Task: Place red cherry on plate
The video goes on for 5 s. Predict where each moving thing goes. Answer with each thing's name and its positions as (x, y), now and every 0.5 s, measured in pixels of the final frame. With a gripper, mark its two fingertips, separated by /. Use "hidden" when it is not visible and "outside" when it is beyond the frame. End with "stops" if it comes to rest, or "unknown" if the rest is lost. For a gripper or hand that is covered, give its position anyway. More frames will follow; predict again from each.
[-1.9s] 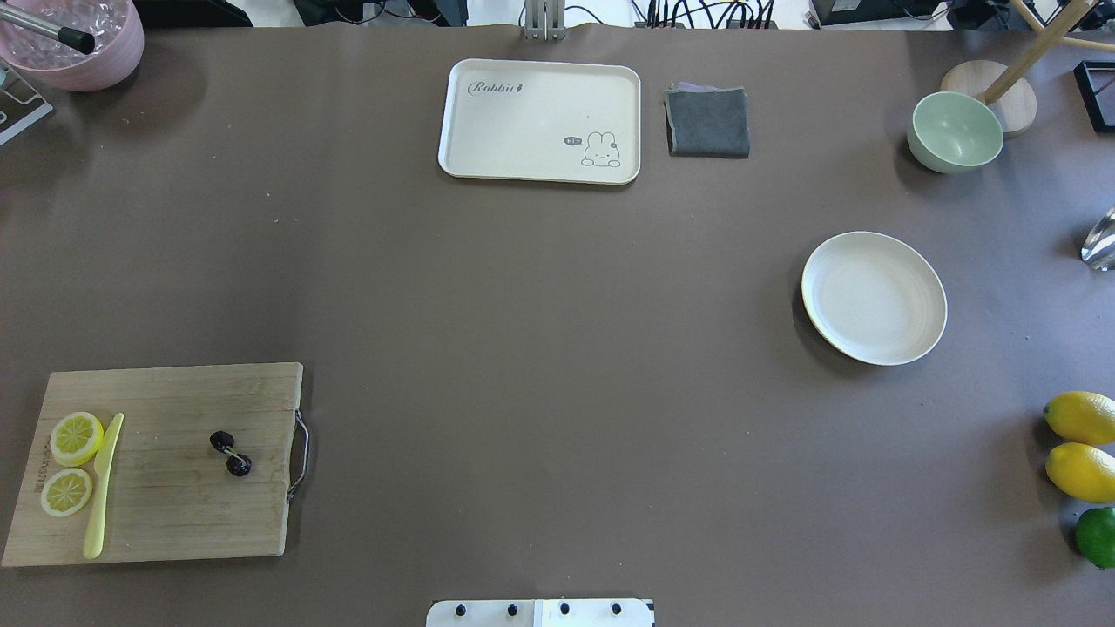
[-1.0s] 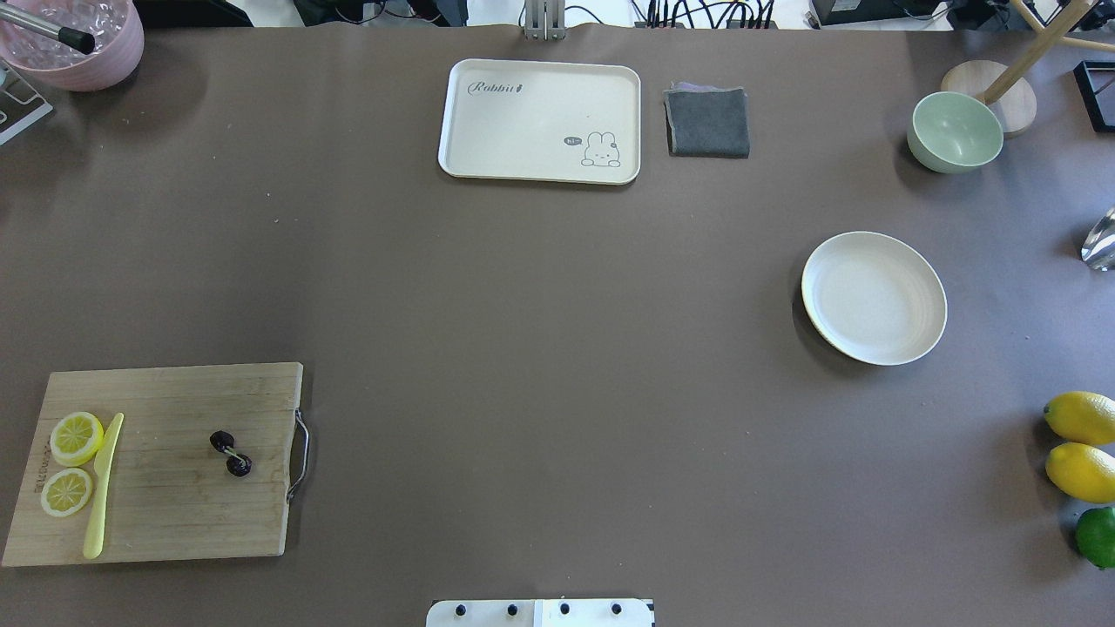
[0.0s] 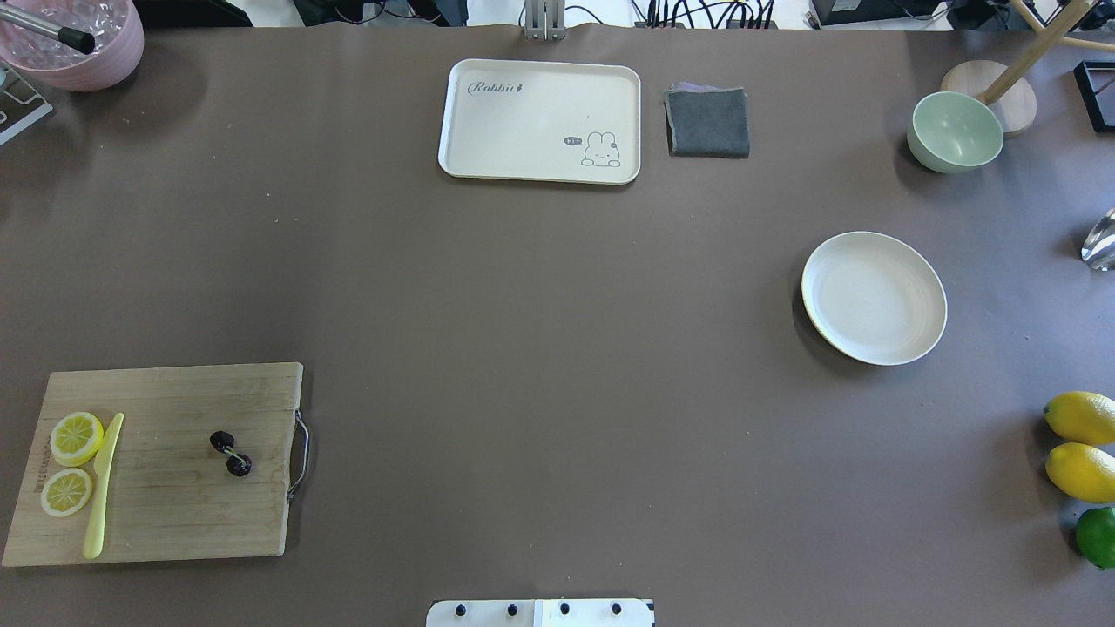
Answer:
robot's right gripper: outside outside outside outside (1083, 242)/outside (987, 254)/(1038, 238) (947, 267)/(997, 253) (923, 279)/(969, 264) (910, 278)/(953, 265) (906, 279)/(934, 272) (917, 278)/(923, 276)

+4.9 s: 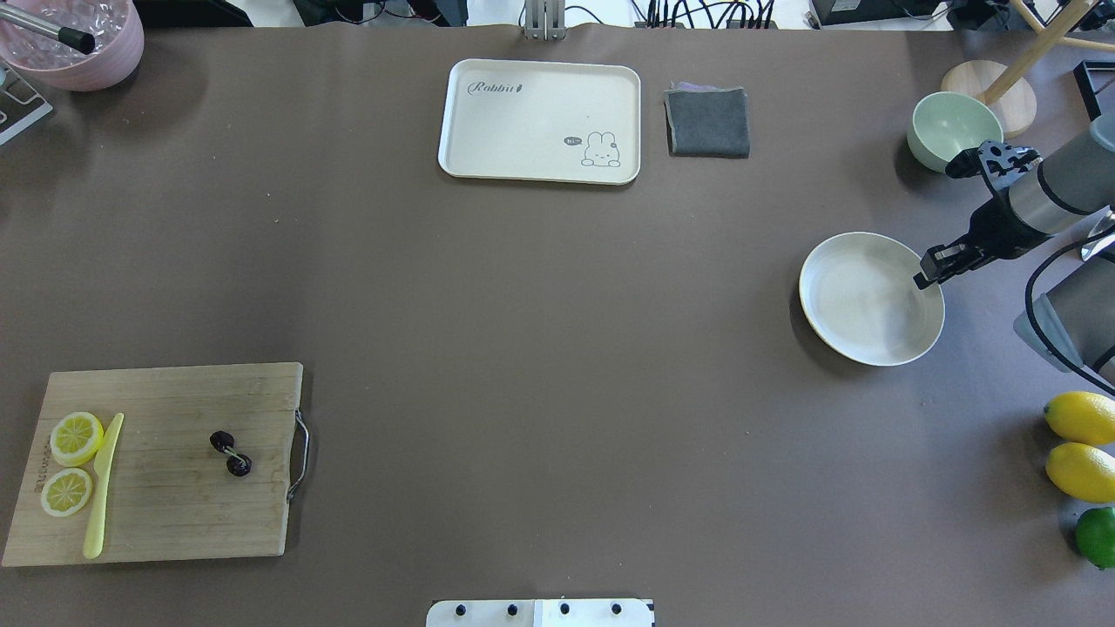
round cream plate: (871, 298) (791, 301) (711, 303) (630, 327) (572, 361) (555, 375) stops
robot's left gripper: outside outside outside outside/(28, 257) (48, 313)/(113, 283) (119, 372)/(185, 342) (163, 420)/(229, 389) (179, 447)/(242, 419) (192, 451)/(240, 429) (202, 450)/(237, 435) (216, 445)/(229, 440)
robot's right gripper: (913, 279)/(928, 275) (897, 264)/(899, 264) (799, 280)/(801, 281) (694, 327)/(696, 327) (640, 364)/(642, 364) (626, 374)/(629, 375) (612, 344)/(664, 352) (649, 303)/(708, 316) (711, 293)/(770, 305) (740, 298)/(799, 309) (747, 301)/(807, 312)

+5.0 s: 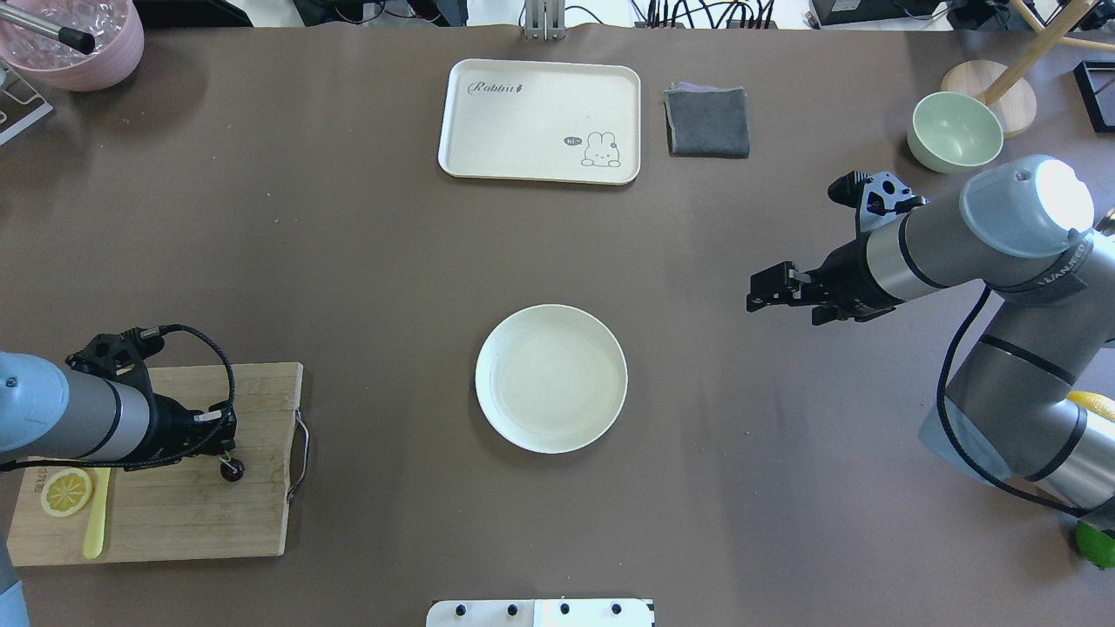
dark red cherry pair: (226, 458) (269, 439) (348, 420) (448, 401) (536, 387) (558, 391) stops
robot's left gripper: (217, 445)/(229, 439) (241, 435)/(253, 430) (351, 390)/(363, 385) (461, 362)/(472, 357) (522, 377)/(532, 372) (547, 377)/(559, 372) (535, 379)/(574, 363) (459, 345)/(525, 332) (277, 271)/(343, 284) (14, 236)/(75, 271) outside
robot's right gripper: (748, 301)/(807, 313) (766, 293)/(825, 305) (864, 286)/(924, 294) (993, 292)/(1053, 294) (1048, 309)/(1109, 309) (1065, 319)/outside (1066, 319)/outside (1068, 316)/outside (1077, 314)/outside (1083, 315)/outside (1096, 315)/outside

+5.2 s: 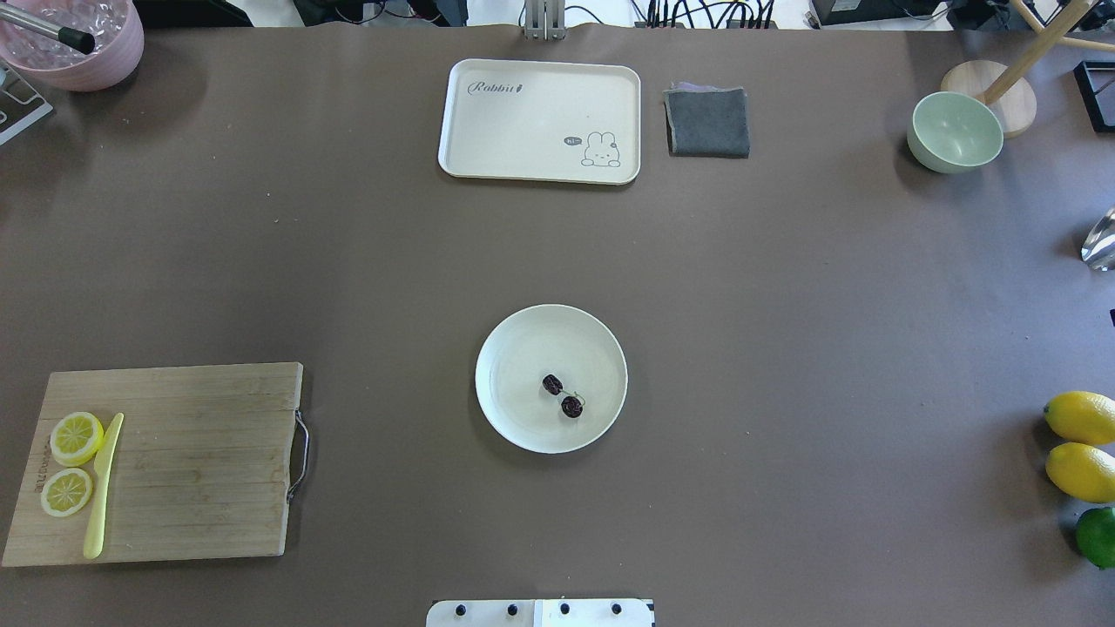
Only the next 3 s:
robot's right gripper: (1109, 314)/outside outside outside outside outside stops

